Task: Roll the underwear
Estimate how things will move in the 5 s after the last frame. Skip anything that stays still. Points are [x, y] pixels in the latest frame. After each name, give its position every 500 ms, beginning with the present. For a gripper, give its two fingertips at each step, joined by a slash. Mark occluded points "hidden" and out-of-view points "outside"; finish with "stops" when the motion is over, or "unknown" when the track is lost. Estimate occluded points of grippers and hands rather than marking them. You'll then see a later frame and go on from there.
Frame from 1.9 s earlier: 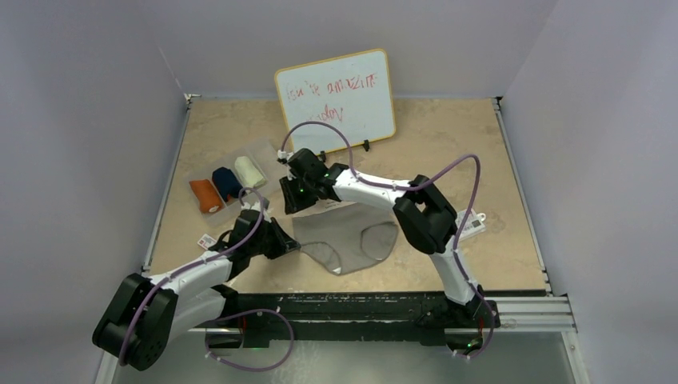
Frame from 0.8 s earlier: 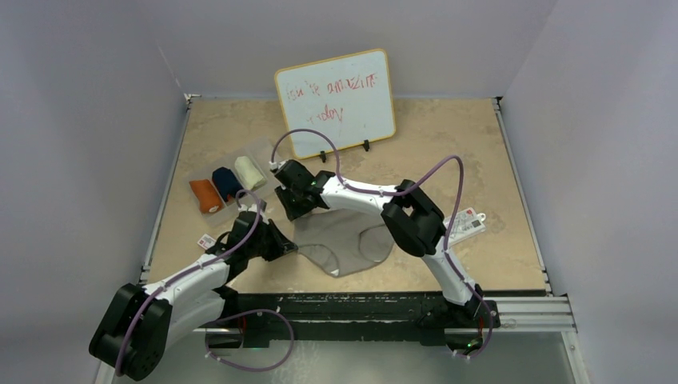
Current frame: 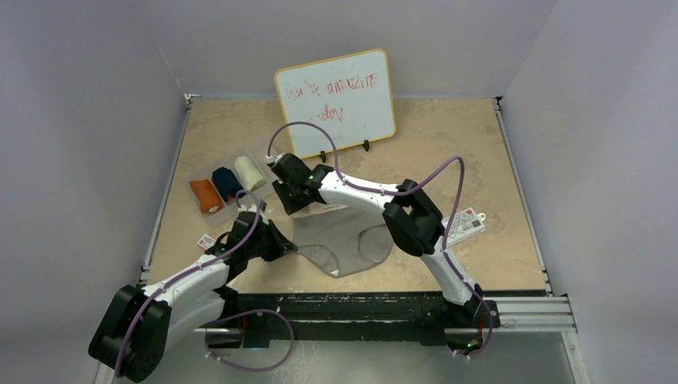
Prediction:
grey underwear with cream waistband: [344, 238] [342, 238] [341, 239] [341, 239] [340, 239] [340, 239] [339, 240] [341, 235] [347, 233] [354, 232] [361, 231]
robot's left gripper: [295, 247]/[296, 247] [295, 247]/[296, 246] [294, 248]/[295, 248] [294, 248]/[295, 248] [289, 249]/[296, 245] [290, 251]/[299, 243] [292, 246]/[293, 245] [293, 227]/[294, 227] [315, 218]/[316, 218] [351, 226]/[353, 226] [370, 232]/[371, 232]
robot's right gripper: [288, 210]/[294, 206] [287, 212]/[292, 208] [283, 212]/[289, 208] [286, 213]/[291, 210] [289, 212]/[292, 210] [290, 211]/[290, 211] [289, 213]/[289, 213] [302, 194]/[302, 194] [326, 186]/[326, 186] [352, 182]/[352, 182] [376, 190]/[376, 190]

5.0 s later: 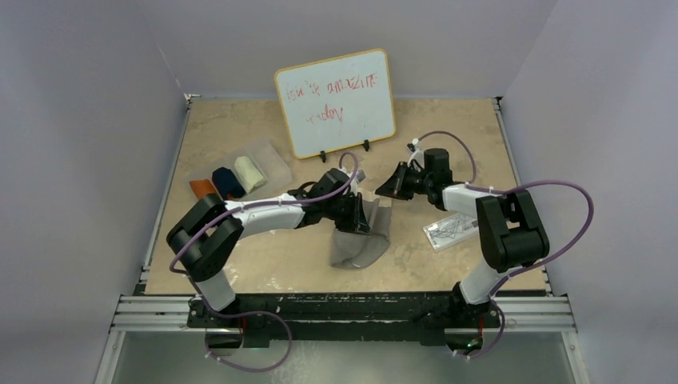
robot's left gripper: [371, 233]/[372, 232] [379, 235]/[380, 235] [385, 233]/[386, 233] [377, 224]/[390, 224] [350, 252]/[359, 252] [350, 258]/[357, 258] [344, 259]/[352, 259] [344, 260]/[351, 260] [338, 260]/[348, 260] [334, 259]/[345, 259] [335, 252]/[349, 253]
robot's right gripper: [376, 191]/[376, 191] [381, 197]/[381, 197] [385, 192]/[385, 193] [386, 185]/[394, 187] [371, 190]/[372, 190] [367, 194]/[368, 194] [365, 180]/[367, 180] [360, 205]/[361, 205] [357, 193]/[360, 193] [354, 202]/[356, 202] [364, 203]/[367, 203]

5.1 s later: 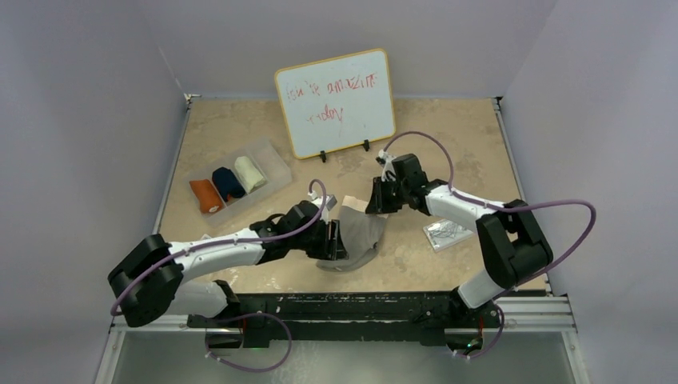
robot's left gripper: [336, 254]/[348, 256] [332, 264]/[341, 264] [330, 263]/[339, 263] [329, 260]/[342, 260] [342, 212]/[355, 212] [359, 211]/[366, 211] [351, 208]/[357, 208] [351, 201]/[364, 202] [325, 238]/[340, 238] [323, 241]/[338, 240] [335, 261]/[344, 260]
robot's right gripper: [367, 211]/[369, 210] [374, 216]/[378, 216] [371, 209]/[374, 209] [368, 199]/[372, 198] [373, 220]/[375, 220] [372, 224]/[373, 224] [374, 228]/[375, 228] [364, 214]/[376, 213] [367, 230]/[382, 233] [370, 240]/[376, 241] [380, 234]/[381, 234]

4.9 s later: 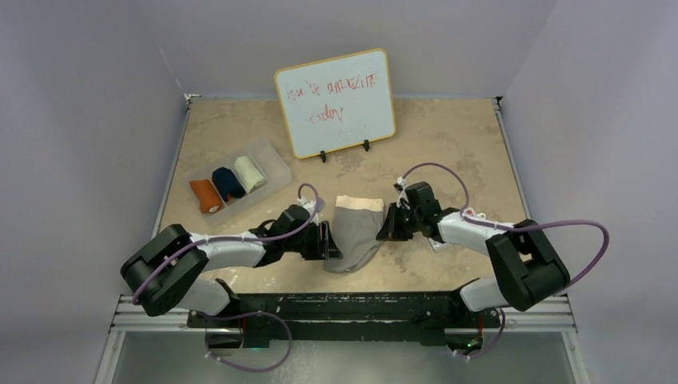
robot's left gripper: [332, 256]/[342, 256] [350, 274]/[360, 273] [335, 262]/[348, 261] [333, 232]/[346, 230] [328, 209]/[340, 205] [336, 204]/[345, 201] [335, 204]/[342, 201] [328, 206]/[336, 202] [325, 204]/[334, 199] [324, 204]/[333, 199] [333, 202]/[343, 200]
robot's right gripper: [378, 237]/[379, 237] [386, 223]/[401, 226] [384, 224]/[389, 225] [387, 217]/[387, 217] [383, 211]/[383, 211] [371, 210]/[371, 210] [356, 222]/[356, 222] [347, 233]/[347, 233] [337, 227]/[345, 224] [361, 208]/[373, 206] [379, 211]/[392, 213]

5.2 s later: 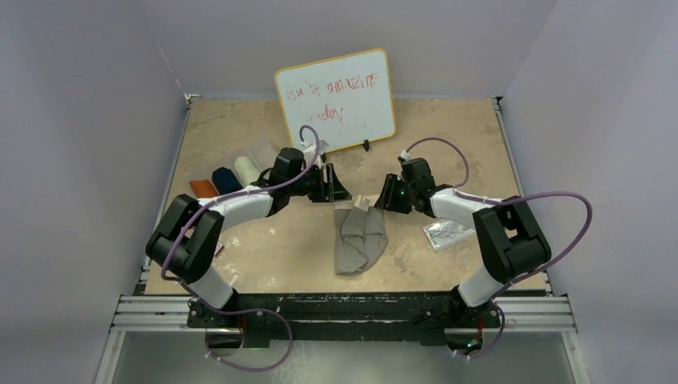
grey underwear with cream waistband: [359, 233] [359, 233] [361, 230] [361, 229] [358, 229] [354, 230] [353, 230] [349, 230] stops
robot's left gripper: [341, 197]/[351, 197] [352, 202]/[361, 203] [356, 202]/[359, 202] [342, 198]/[343, 197] [336, 203]/[337, 203] [336, 202]/[337, 202] [333, 200]/[335, 200] [325, 205]/[331, 204] [312, 198]/[323, 193] [321, 200]/[330, 196] [326, 197]/[328, 197]
robot's right gripper: [376, 205]/[386, 207] [376, 206]/[376, 206] [375, 200]/[375, 200] [368, 195]/[368, 195] [362, 192]/[362, 192] [343, 200]/[343, 200] [339, 201]/[339, 201] [333, 202]/[333, 202] [329, 206]/[330, 206] [329, 206]/[330, 206] [325, 202]/[333, 201]

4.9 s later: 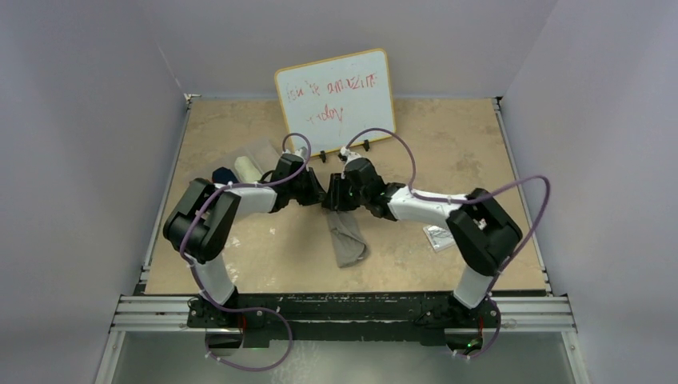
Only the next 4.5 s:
robot's left gripper: [326, 198]/[328, 197] [326, 198]/[328, 197] [326, 198]/[328, 197] [326, 198]/[328, 197] [325, 198]/[327, 197] [325, 198]/[327, 198] [319, 204]/[321, 204] [303, 226]/[304, 225] [301, 226]/[303, 224] [299, 223]/[301, 221]
robot's right gripper: [323, 205]/[331, 204] [343, 227]/[352, 223] [343, 231]/[344, 230] [335, 238]/[335, 238] [330, 248]/[337, 244] [352, 242]/[353, 242] [351, 244]/[351, 244] [357, 225]/[362, 223] [332, 231]/[334, 230] [326, 248]/[326, 248]

